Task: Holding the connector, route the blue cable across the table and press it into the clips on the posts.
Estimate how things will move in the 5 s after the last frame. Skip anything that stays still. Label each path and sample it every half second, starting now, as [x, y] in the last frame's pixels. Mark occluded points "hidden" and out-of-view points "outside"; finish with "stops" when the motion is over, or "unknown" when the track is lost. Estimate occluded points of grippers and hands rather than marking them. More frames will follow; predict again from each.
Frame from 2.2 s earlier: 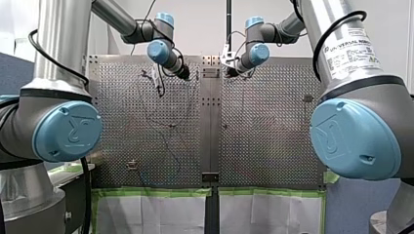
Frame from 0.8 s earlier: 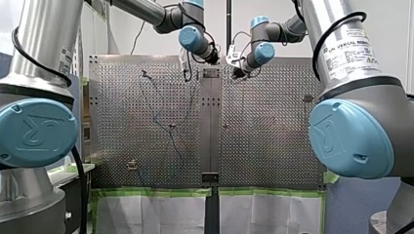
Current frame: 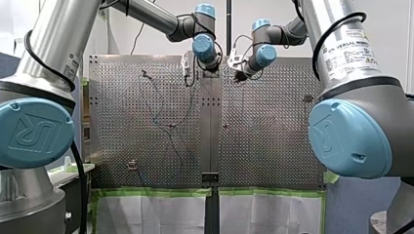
robot's left gripper: [214, 65] [210, 70] [211, 70] [212, 75] [212, 75] [212, 80] [213, 89] [214, 108] [215, 127] [211, 137] [215, 131]
robot's right gripper: [237, 78] [237, 78] [237, 78] [238, 78] [237, 78] [238, 79] [239, 91] [241, 104] [243, 116] [247, 124] [252, 126]

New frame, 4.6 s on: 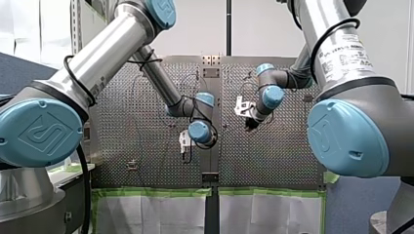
robot's left gripper: [212, 139] [215, 129] [213, 125] [210, 127] [212, 125] [215, 127] [216, 121] [222, 120] [239, 117] [249, 128] [247, 136]
robot's right gripper: [248, 126] [253, 126] [258, 125] [261, 120] [266, 119] [267, 119] [267, 119] [267, 119] [271, 119] [272, 121] [272, 117]

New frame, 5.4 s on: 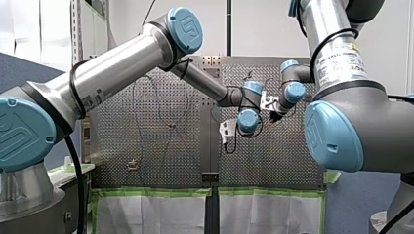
thin blue cable with connector: [185, 129] [185, 129] [185, 129] [185, 129] [185, 129] [185, 129] [186, 127] [187, 125] [188, 122] stops
robot's left gripper: [248, 128] [247, 129] [246, 122] [242, 128] [244, 125] [244, 123] [240, 114] [239, 103] [242, 75] [239, 62] [241, 81]
robot's right gripper: [272, 118] [271, 118] [272, 118] [271, 117] [271, 117] [272, 117] [271, 103] [269, 83] [271, 68] stops

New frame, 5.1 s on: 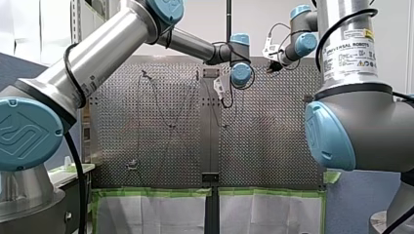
robot's left gripper: [240, 80] [238, 81] [235, 81] [237, 83] [239, 84] [243, 82] [243, 73] [234, 63] [232, 51] [230, 38] [231, 52]

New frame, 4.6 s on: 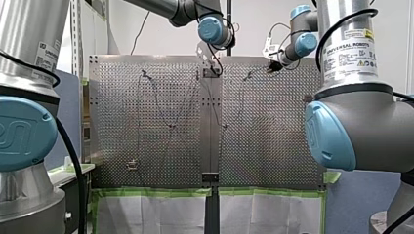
robot's left gripper: [230, 39] [232, 59] [228, 89] [224, 100] [218, 108] [212, 117] [204, 124] [199, 128] stops

